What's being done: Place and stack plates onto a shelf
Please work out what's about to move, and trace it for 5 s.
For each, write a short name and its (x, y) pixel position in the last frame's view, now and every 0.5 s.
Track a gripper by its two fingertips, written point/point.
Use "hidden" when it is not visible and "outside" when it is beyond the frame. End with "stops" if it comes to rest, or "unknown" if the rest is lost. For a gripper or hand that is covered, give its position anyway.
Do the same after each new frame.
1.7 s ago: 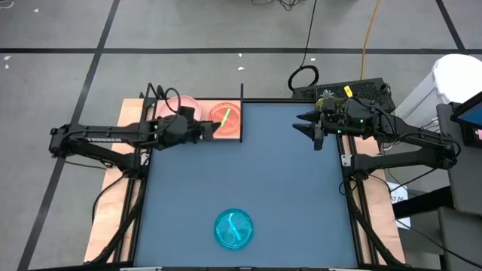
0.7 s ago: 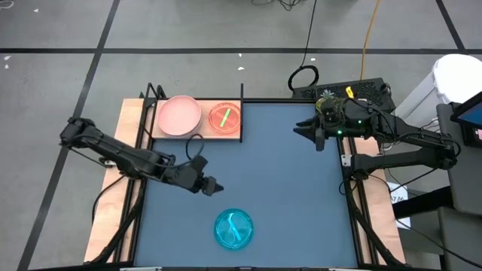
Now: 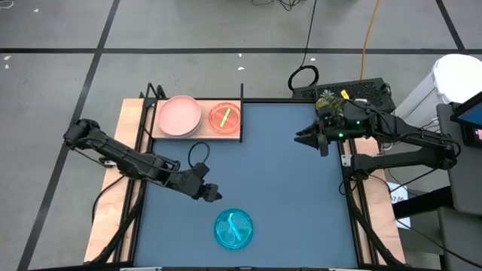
translucent teal plate: (233, 229) (233, 229) (233, 229) (233, 229) (233, 229) (233, 229) (233, 229) (233, 229) (237, 229) (246, 212) (249, 183)
robot's left gripper: (214, 195)/(222, 197) (217, 198)/(225, 200) (212, 211)/(221, 214) (213, 215)/(221, 221) (213, 214)/(221, 220) (214, 214)/(221, 220) (216, 213)/(220, 216) (219, 211)/(223, 215) (225, 215)/(225, 215) (231, 201)/(231, 201) (233, 174)/(233, 174)

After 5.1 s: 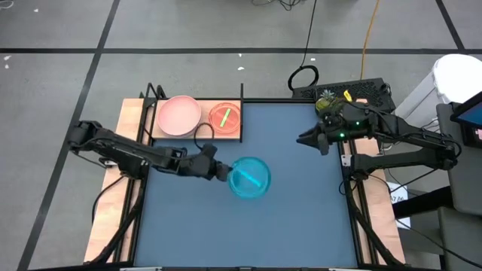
translucent teal plate: (249, 178) (248, 146) (241, 125) (236, 108) (232, 99) (231, 96) stops
robot's left gripper: (232, 169)/(232, 169) (231, 142)/(231, 142) (223, 123)/(223, 123) (219, 109)/(219, 109) (213, 101)/(213, 101) stops
robot's right gripper: (297, 141)/(298, 137) (284, 126)/(286, 125) (276, 125)/(278, 125) (265, 114)/(267, 114) (266, 93)/(270, 90) (255, 92)/(258, 88) (253, 92)/(256, 88) (252, 92)/(252, 92) stops

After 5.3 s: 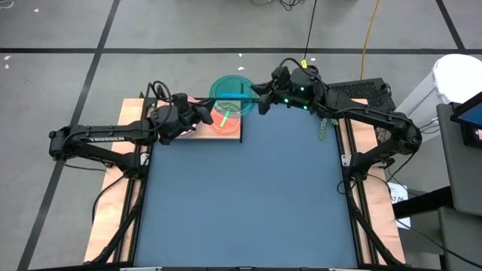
translucent teal plate: (233, 96) (232, 83) (230, 71) (227, 68) (230, 89) (233, 118) (230, 135) (221, 130) (221, 118) (224, 115) (210, 113)
robot's left gripper: (211, 99)/(215, 99) (186, 79)/(191, 80) (181, 78)/(185, 78) (185, 84)/(189, 85) (185, 87)/(190, 88) (180, 91)/(186, 92) (184, 94)/(190, 97) (185, 106)/(192, 109) stops
robot's right gripper: (251, 87)/(251, 87) (255, 72)/(255, 72) (254, 65)/(254, 65) (247, 65)/(247, 65) (245, 93)/(245, 93) (252, 127)/(252, 127) (247, 143)/(247, 143) (232, 142)/(232, 142) (234, 129)/(234, 129) (238, 124)/(238, 124) (225, 122)/(225, 122)

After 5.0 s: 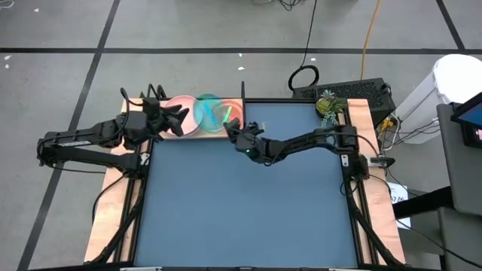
translucent teal plate: (210, 113) (215, 108) (218, 109) (219, 111) (221, 112) (222, 113) stops
robot's left gripper: (182, 106)/(189, 109) (186, 106)/(192, 110) (187, 106)/(192, 110) (187, 106)/(192, 109) (187, 106)/(192, 110) (187, 106)/(192, 110) (187, 109)/(193, 112) (187, 110)/(193, 113) (189, 114)/(194, 117) (194, 123)/(198, 130) (196, 125)/(198, 134)
robot's right gripper: (225, 122)/(225, 122) (228, 118)/(228, 118) (232, 119)/(232, 119) (233, 118)/(233, 118) (233, 117)/(233, 118) (233, 115)/(234, 119) (230, 115)/(231, 121) (228, 119)/(230, 125) (217, 121)/(222, 125) (245, 133)/(247, 125) (276, 136)/(276, 136)

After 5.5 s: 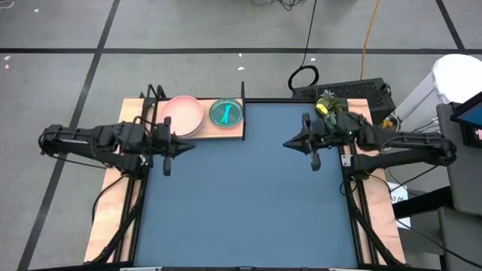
robot's left gripper: (196, 145)/(196, 146) (202, 169)/(202, 169) (195, 173)/(195, 174) (188, 172)/(188, 172) (184, 171)/(184, 171) (186, 172)/(186, 172) (188, 165)/(188, 166) stops
robot's right gripper: (283, 144)/(283, 144) (282, 162)/(282, 162) (285, 166)/(285, 166) (290, 167)/(290, 167) (290, 168)/(290, 168) (290, 167)/(290, 167) (290, 167)/(290, 167) (293, 164)/(293, 164) (298, 163)/(298, 163) (301, 167)/(301, 167) (301, 167)/(301, 167)

